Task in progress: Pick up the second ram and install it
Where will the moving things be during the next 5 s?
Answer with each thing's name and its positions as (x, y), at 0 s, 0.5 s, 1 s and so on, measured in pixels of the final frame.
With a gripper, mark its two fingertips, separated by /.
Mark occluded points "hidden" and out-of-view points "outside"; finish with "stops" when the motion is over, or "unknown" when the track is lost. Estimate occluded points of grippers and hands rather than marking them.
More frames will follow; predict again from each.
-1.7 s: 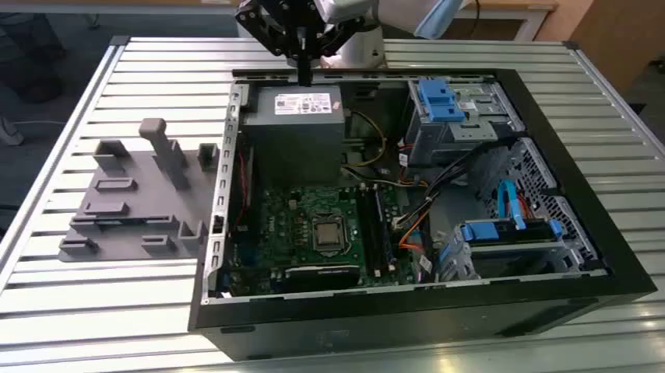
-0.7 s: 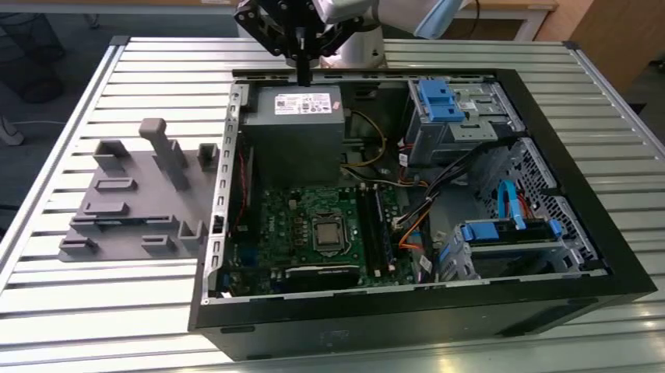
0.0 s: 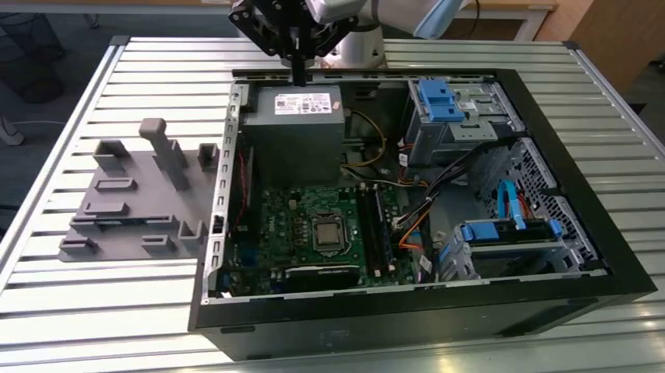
gripper: (301, 86)/(300, 86) (297, 86)/(297, 86) (295, 86)/(294, 86) (292, 86)/(291, 86) (289, 86)/(289, 86) (287, 86)/(286, 86) (285, 87)/(284, 87) (282, 87)/(282, 87) (280, 87)/(280, 87) stops

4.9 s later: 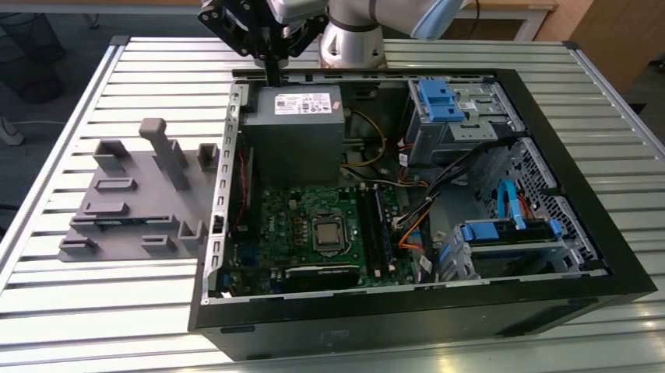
gripper: (277, 87)/(276, 87) (276, 87)/(275, 87) (275, 87)/(274, 87) (273, 87)/(273, 87) (272, 87)/(271, 87) (270, 87)/(270, 87) (268, 87)/(268, 87) (266, 87)/(266, 87) (264, 87)/(264, 87) stops

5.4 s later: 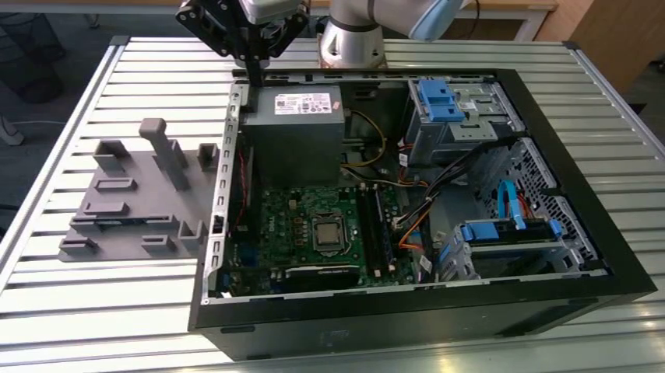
gripper: (259, 87)/(259, 87) (258, 87)/(257, 87) (257, 87)/(256, 87) (254, 87)/(254, 87) (249, 87)/(248, 87) (242, 88)/(242, 88) (237, 88)/(236, 88) (230, 88)/(229, 88) (226, 88)/(225, 88) stops

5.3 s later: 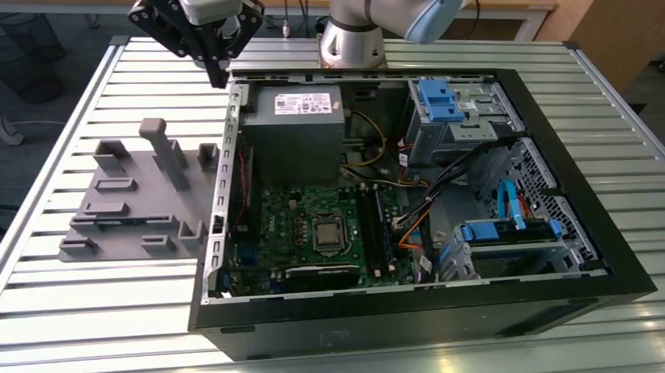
gripper: (223, 88)/(222, 88) (219, 88)/(219, 88) (216, 88)/(216, 88) (213, 88)/(212, 88) (211, 88)/(210, 88) (210, 88)/(210, 88) stops

